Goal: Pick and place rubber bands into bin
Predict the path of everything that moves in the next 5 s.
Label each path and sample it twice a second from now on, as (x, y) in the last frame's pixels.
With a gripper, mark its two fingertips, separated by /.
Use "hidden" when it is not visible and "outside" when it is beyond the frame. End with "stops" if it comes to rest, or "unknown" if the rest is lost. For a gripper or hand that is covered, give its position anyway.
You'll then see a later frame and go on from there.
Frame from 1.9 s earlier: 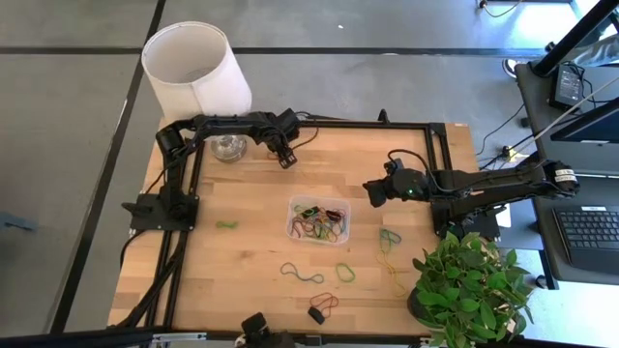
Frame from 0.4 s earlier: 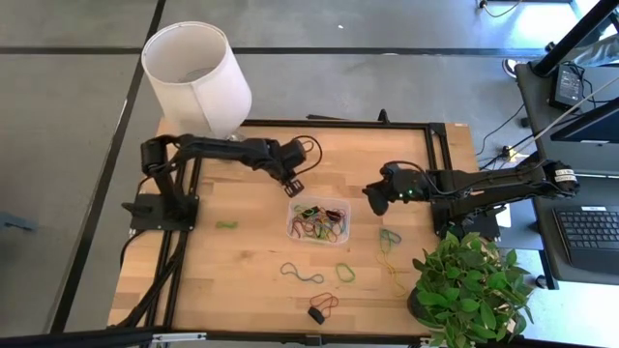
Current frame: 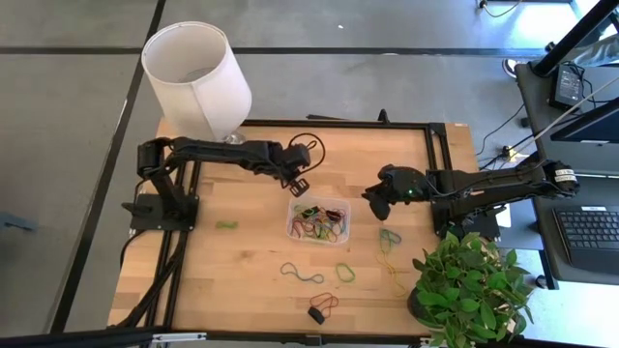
robot's left gripper: (295, 173)/(295, 173) (289, 167)/(290, 168) (281, 163)/(285, 168) (276, 169)/(282, 175) (278, 172)/(278, 172) (283, 157)/(283, 157) (305, 189)/(305, 189) (308, 225)/(308, 226) (300, 219)/(304, 226) (274, 206)/(274, 206) (258, 212)/(258, 212)
robot's right gripper: (362, 196)/(365, 191) (362, 196)/(365, 191) (361, 195)/(365, 191) (361, 195)/(364, 191) (361, 195)/(364, 191) (361, 195)/(365, 191) (362, 196)/(366, 191) (362, 196)/(366, 192) (364, 198)/(368, 194) (361, 191)/(365, 187) (353, 158)/(363, 152)

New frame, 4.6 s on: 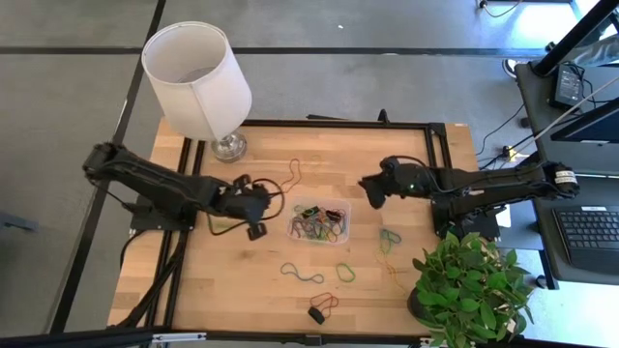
yellow rubber band: hidden hidden hidden (408, 176) (408, 176) (403, 174) hidden hidden (342, 191) (320, 211) hidden
robot's left gripper: (268, 208)/(268, 208) (255, 211)/(255, 211) (253, 208)/(253, 208) (252, 209)/(252, 209) (252, 209)/(252, 209) (252, 212)/(252, 212) (251, 214)/(251, 214) (252, 210)/(252, 210) (252, 206)/(252, 206) (253, 205)/(253, 205) (254, 199)/(254, 199)
robot's right gripper: (358, 183)/(362, 179) (359, 158)/(371, 151) (385, 181)/(396, 172) (378, 184)/(387, 178) (381, 183)/(381, 183) (377, 173)/(377, 172) (377, 173)/(377, 173) (365, 180)/(365, 180) (342, 177)/(342, 177) (318, 206)/(318, 206) (307, 219)/(307, 219)

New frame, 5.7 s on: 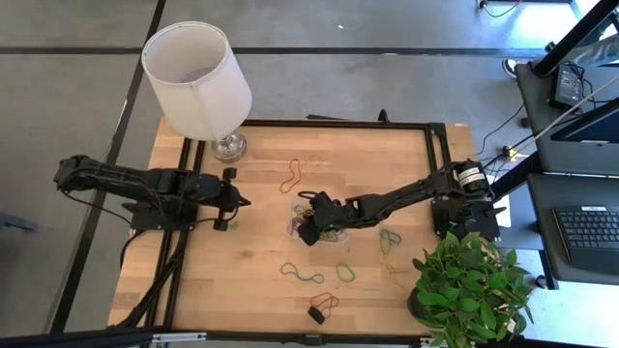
blue rubber band: (302, 274) (302, 274) (302, 274) (302, 274) (302, 274) (302, 274) hidden hidden hidden hidden (332, 224)
robot's left gripper: (251, 204)/(251, 204) (253, 206)/(253, 206) (261, 217)/(261, 217) (278, 243)/(278, 243) (289, 262)/(289, 267) (289, 265)/(289, 267) (284, 257)/(284, 257) (308, 210)/(308, 210) (341, 201)/(341, 201) (341, 214)/(341, 217) (331, 204)/(331, 209)
robot's right gripper: (301, 224)/(305, 221) (312, 219)/(314, 216) (360, 215)/(360, 214) (381, 218)/(381, 217) stops

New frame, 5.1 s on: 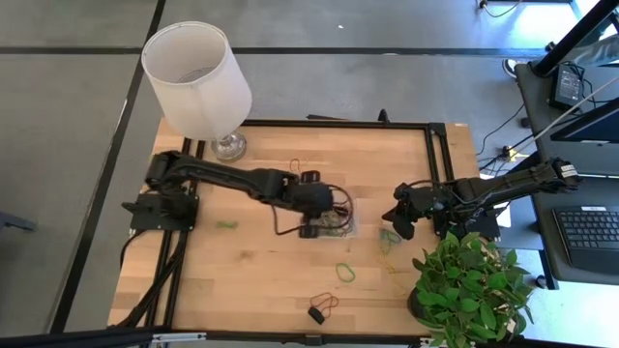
robot's left gripper: (325, 207)/(325, 209) (284, 213)/(284, 213) (257, 206)/(257, 206) (253, 204)/(253, 204) (253, 209)/(253, 209) stops
robot's right gripper: (382, 219)/(383, 218) (381, 218)/(381, 218) (369, 206)/(369, 206) (375, 239)/(379, 237) (373, 255)/(381, 251) (383, 271)/(390, 266) (389, 273)/(391, 271) (377, 263)/(377, 263) (345, 223)/(345, 223) (334, 216)/(334, 216) (337, 221)/(338, 220)

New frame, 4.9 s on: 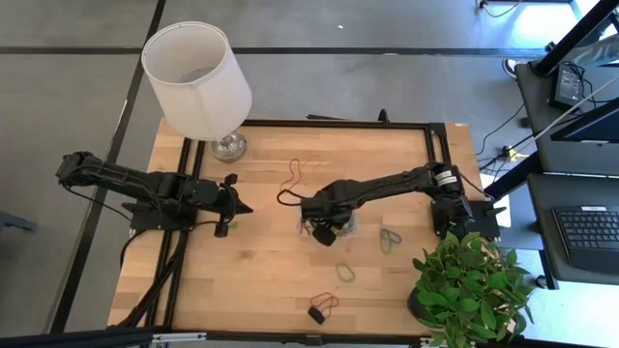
green rubber band: (226, 225) (226, 225) (226, 225) (226, 225) hidden hidden hidden hidden hidden (329, 218) (330, 218)
robot's left gripper: (253, 211)/(253, 212) (253, 212)/(253, 212) (253, 210)/(253, 211) (252, 210)/(252, 218) (238, 214)/(239, 226) (232, 224)/(232, 231) (265, 220)/(265, 220) (327, 200)/(327, 200) (327, 207)/(327, 214) (310, 205)/(309, 213) (294, 204)/(294, 204)
robot's right gripper: (337, 222)/(337, 222) (338, 221)/(342, 215) (351, 217)/(355, 211) (368, 222)/(371, 219) (375, 221)/(377, 219) (375, 222)/(377, 218) (375, 222)/(377, 218) (375, 222)/(377, 218) (375, 222)/(377, 218) (374, 222)/(376, 218) (386, 208)/(386, 207)

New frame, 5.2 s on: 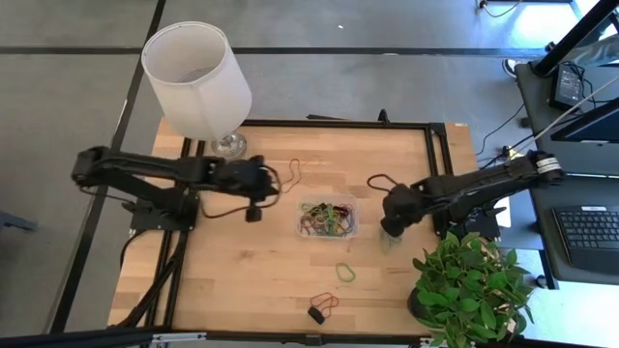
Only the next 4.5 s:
blue rubber band: (391, 236) hidden hidden hidden hidden hidden hidden (336, 220) stops
robot's left gripper: (279, 194)/(279, 194) (254, 187)/(254, 187) (252, 188)/(252, 188) (252, 188)/(252, 188) (253, 187)/(253, 188) (253, 187)/(253, 187) (253, 186)/(253, 188) (262, 178)/(264, 187) (278, 167)/(282, 176) (283, 169)/(288, 177)
robot's right gripper: (400, 220)/(401, 220) (399, 237)/(404, 233) (396, 239)/(400, 236) (394, 228)/(395, 228) (366, 206)/(366, 206) (338, 207)/(338, 207) (335, 215)/(339, 211) (337, 215)/(342, 206) (364, 215)/(370, 207) (371, 214)/(376, 208)

